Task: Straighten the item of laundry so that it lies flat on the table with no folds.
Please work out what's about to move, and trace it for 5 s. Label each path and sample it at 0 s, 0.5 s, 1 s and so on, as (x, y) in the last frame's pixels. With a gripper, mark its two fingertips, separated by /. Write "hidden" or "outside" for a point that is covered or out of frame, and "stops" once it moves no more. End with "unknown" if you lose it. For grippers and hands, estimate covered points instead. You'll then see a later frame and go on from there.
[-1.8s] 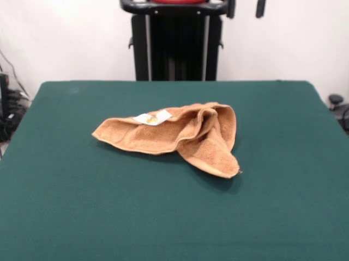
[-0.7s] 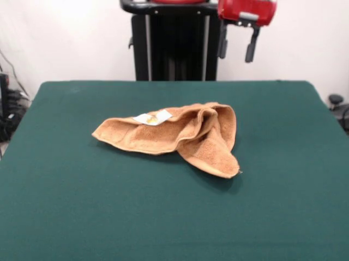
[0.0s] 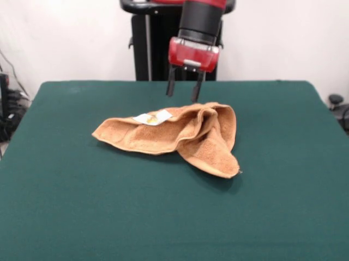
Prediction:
gripper: (192, 99)/(173, 95) (195, 103)/(177, 100) (219, 93)/(200, 90) (234, 79)/(212, 78) (247, 83)/(225, 81) (250, 98)/(229, 97) (228, 117)/(210, 115) (220, 123)/(202, 122) (222, 124)/(204, 123) (226, 136)/(208, 132) (213, 134)/(208, 133)

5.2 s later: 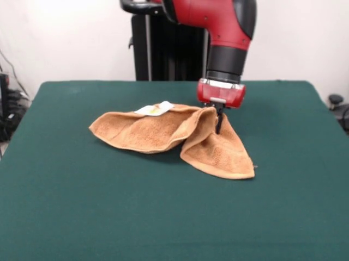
orange towel: (178, 138) (178, 138) (186, 132) (207, 117) (210, 115) stops
gripper: (211, 134)/(211, 134) (211, 134)/(211, 134) (218, 124)/(218, 124) (235, 98)/(235, 98) (235, 93)/(234, 92) (230, 94)/(230, 93) (233, 90)/(233, 90) (233, 89)/(233, 89) (244, 91)/(229, 86) (244, 94)/(230, 89) (249, 92)/(234, 87)

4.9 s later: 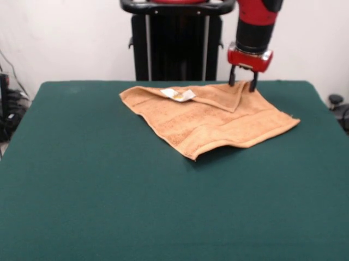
gripper: (248, 93)/(233, 88) (254, 92)/(238, 87) (245, 103)/(230, 98) (242, 107)/(227, 102) (237, 116)/(221, 110) (237, 115)/(222, 110) (237, 116)/(221, 110) (235, 115)/(223, 112) (228, 114)/(227, 113) (228, 114)/(227, 113) (234, 116)/(218, 112)

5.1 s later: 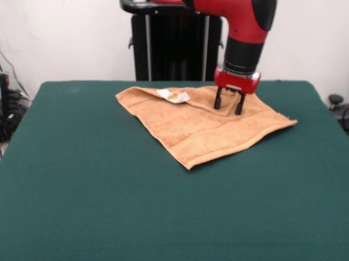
gripper: (234, 116)/(218, 112) (234, 116)/(218, 112) (234, 116)/(218, 112) (234, 116)/(218, 111) (234, 113)/(219, 108) (233, 110)/(217, 105) (229, 111)/(214, 106) (229, 112)/(214, 106) (225, 116)/(210, 110) (223, 119)/(208, 113) (223, 119)/(208, 113)

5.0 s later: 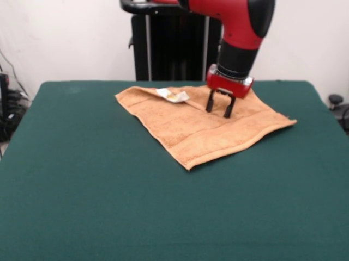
orange towel: (205, 119) (205, 119) (205, 119) (209, 113) (212, 108) (210, 108) (210, 106) (212, 98) (209, 96) (206, 105) (206, 105)
gripper: (223, 119)/(210, 114) (217, 117)/(217, 116) (219, 110)/(219, 110) (230, 63)/(229, 62) (231, 53)/(231, 52) (224, 58)/(223, 57) (223, 46)/(222, 46) (222, 25)/(221, 25) (205, 28)/(203, 28) (214, 35)/(199, 30) (219, 35)/(204, 30)

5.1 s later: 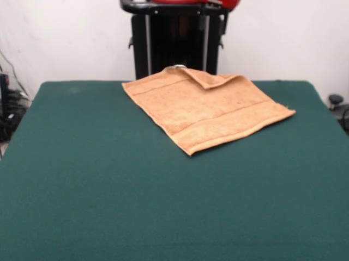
gripper: (219, 35)/(204, 30) (227, 32)/(211, 28) (239, 36)/(221, 32) (233, 51)/(214, 47) (211, 84)/(194, 79) (209, 102)/(193, 98) (212, 109)/(197, 106) (215, 109)/(199, 106) (235, 98)/(217, 95) (212, 102)/(196, 97) (210, 92)/(196, 88)

